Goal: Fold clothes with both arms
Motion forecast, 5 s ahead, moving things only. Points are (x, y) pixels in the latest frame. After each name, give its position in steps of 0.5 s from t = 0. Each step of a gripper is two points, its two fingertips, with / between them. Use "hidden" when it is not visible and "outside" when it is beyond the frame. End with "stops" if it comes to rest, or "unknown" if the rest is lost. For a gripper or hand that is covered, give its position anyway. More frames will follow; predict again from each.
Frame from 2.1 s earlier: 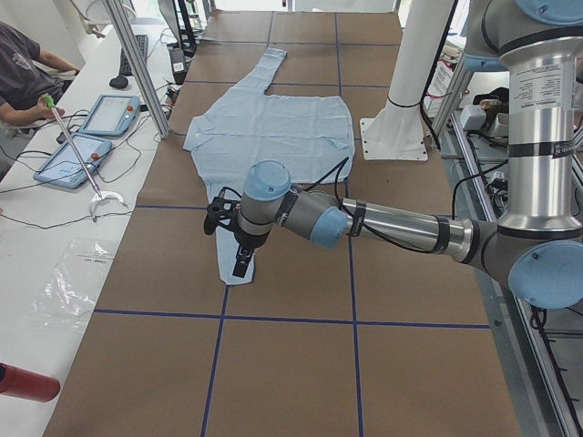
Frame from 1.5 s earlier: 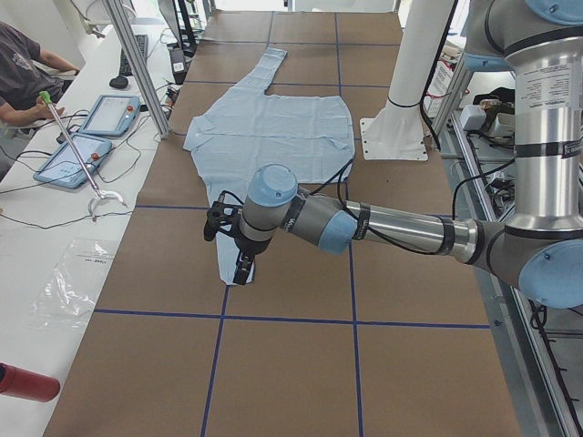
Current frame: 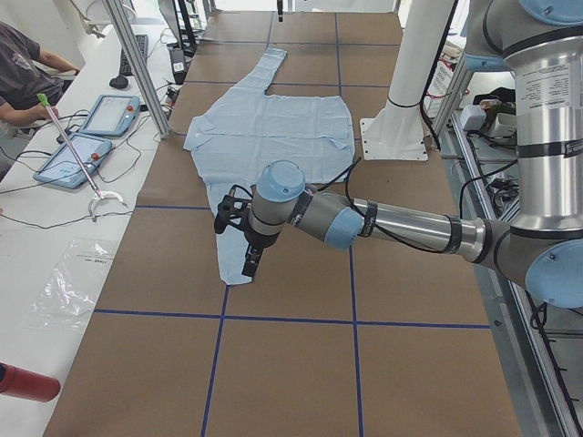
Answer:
robot's left gripper: (246, 272)/(255, 242) (244, 265)/(255, 235) (244, 263)/(255, 234) (244, 262)/(255, 233) (244, 263)/(255, 233) (245, 263)/(256, 233) (244, 262)/(256, 233) (244, 258)/(256, 229) (244, 257)/(255, 228) (244, 256)/(256, 227) (248, 251)/(259, 222)
robot's right gripper: (284, 21)/(283, 16) (274, 38)/(274, 32) (272, 46)/(272, 40) (272, 49)/(272, 43) (270, 51)/(272, 45) (271, 52)/(272, 47) (272, 51)/(272, 50) (262, 53)/(262, 53) (249, 85)/(249, 85) (235, 118)/(235, 118) (233, 132)/(238, 130)

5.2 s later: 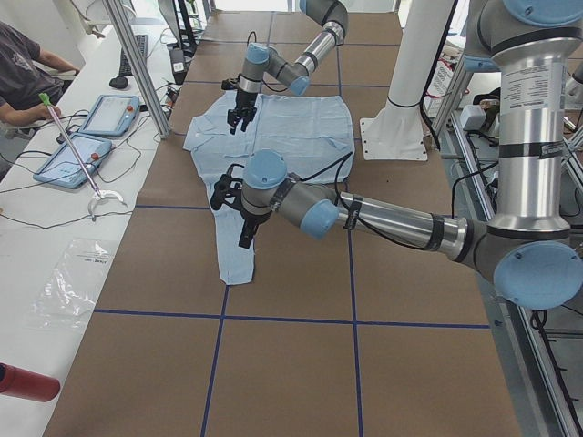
robot's left gripper: (246, 241)/(257, 214) (247, 218)/(254, 194) (245, 250)/(251, 226) (237, 278)/(242, 255) (226, 281)/(231, 258) (220, 284)/(225, 263) (221, 285)/(226, 265) (225, 286)/(229, 266) (227, 282)/(229, 274) (224, 258)/(224, 258) (230, 170)/(230, 170)
robot's right gripper: (233, 133)/(243, 131) (249, 96)/(263, 93) (252, 72)/(264, 69) (253, 69)/(264, 66) (253, 69)/(264, 67) (253, 70)/(265, 67) (254, 71)/(265, 68) (255, 73)/(266, 69) (255, 73)/(267, 69) (255, 72)/(267, 69) (255, 57)/(264, 52)

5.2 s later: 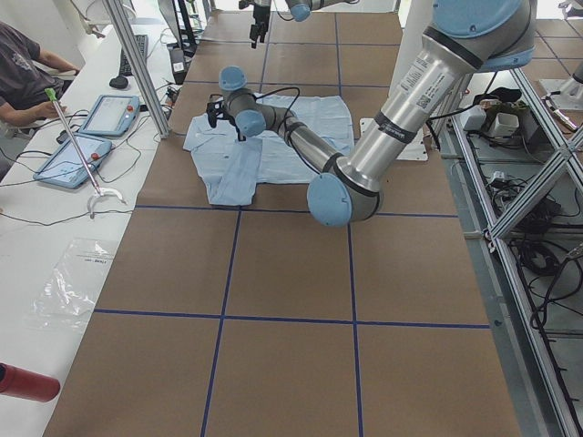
robot's left gripper: (242, 141)/(242, 140) (252, 100)/(252, 100) (257, 88)/(257, 87) (270, 88)/(267, 71) (278, 112)/(275, 93) (280, 118)/(277, 99) (281, 120)/(278, 101) (281, 120)/(278, 101) (288, 124)/(284, 105) (324, 148)/(319, 131) (337, 173)/(332, 158)
robot's right gripper: (255, 49)/(262, 44) (258, 44)/(265, 39) (260, 45)/(267, 40) (271, 65)/(280, 61) (304, 83)/(312, 78) (326, 98)/(335, 92) (331, 99)/(340, 93) (333, 99)/(338, 96) stops

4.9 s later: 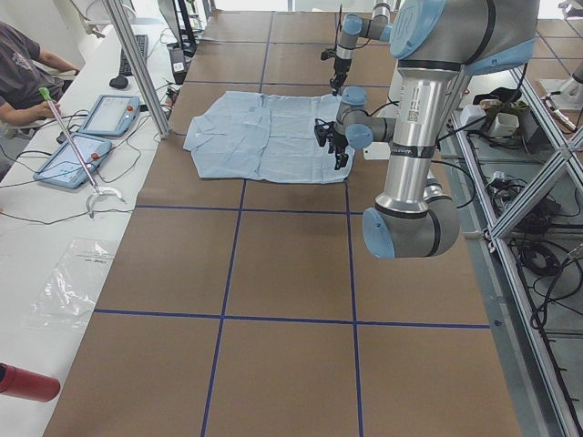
light blue shirt: (271, 138) (271, 138) (271, 138) (271, 138) (271, 138) (271, 135) (268, 131) (262, 130) (253, 133) (244, 135) (241, 137)
robot's left gripper: (337, 171)/(331, 155) (343, 181)/(337, 167) (347, 182)/(342, 170) (349, 183)/(345, 176) (347, 172)/(347, 172) (348, 155)/(348, 155) (349, 126)/(349, 126) (301, 124)/(301, 124) (247, 136)/(247, 136) (215, 152)/(215, 152) (206, 166)/(206, 166)
robot's right gripper: (335, 96)/(335, 96) (335, 96)/(335, 96) (334, 96)/(334, 96) (334, 96)/(334, 96) (334, 96)/(334, 96) (335, 91)/(335, 91) (336, 71)/(336, 71) (303, 62)/(303, 62) (260, 67)/(260, 67) (237, 78)/(237, 78) (230, 87)/(230, 87)

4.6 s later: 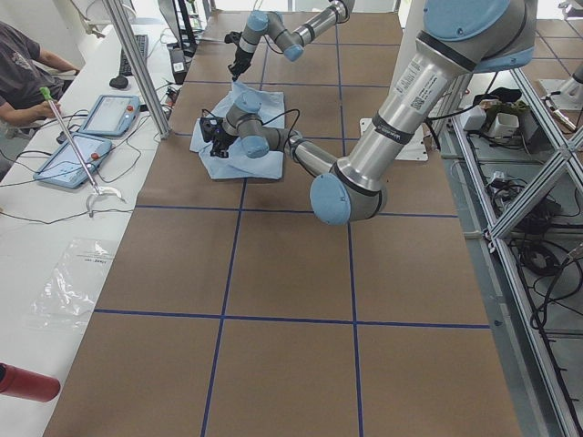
light blue shirt: (241, 136) (241, 137) (241, 137) (241, 137) (241, 137) (241, 137) (243, 136) (251, 133) (273, 125) (290, 123) (307, 121)
robot's left gripper: (211, 156)/(211, 156) (206, 169)/(206, 169) (205, 177)/(203, 162) (205, 175)/(203, 156) (205, 176)/(204, 156) (205, 176)/(204, 157) (206, 179)/(205, 159) (208, 173)/(207, 153) (238, 158)/(237, 137) (273, 150)/(269, 129) (304, 156)/(296, 137)
robot's right gripper: (234, 82)/(234, 82) (229, 88)/(229, 88) (226, 87)/(232, 85) (249, 83)/(262, 80) (268, 94)/(279, 91) (273, 98)/(282, 94) (278, 97)/(280, 96) (291, 88)/(291, 88) (342, 84)/(343, 84) (375, 85)/(379, 81) (325, 73)/(338, 69)

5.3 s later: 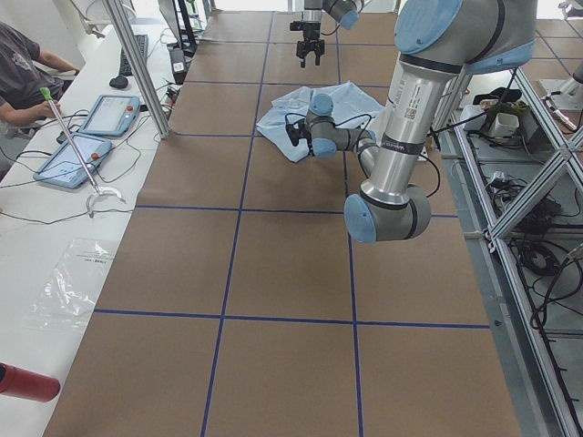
light blue shirt: (319, 120) (315, 121) (311, 122) (302, 125) (273, 138) (263, 143) stops
robot's left gripper: (309, 154)/(302, 136) (309, 156)/(303, 142) (303, 149)/(303, 149) (267, 144)/(267, 144) (215, 150)/(215, 150) (212, 151)/(211, 139) (233, 156)/(234, 133) (240, 162)/(241, 138) (240, 165)/(242, 142) stops
robot's right gripper: (304, 68)/(318, 66) (301, 70)/(314, 68) (299, 73)/(312, 70) (298, 73)/(311, 70) (297, 72)/(310, 70) (290, 78)/(303, 77) (297, 102)/(305, 96) (311, 115)/(310, 103) (314, 120)/(309, 106) (312, 128)/(306, 114) (312, 136)/(305, 122)

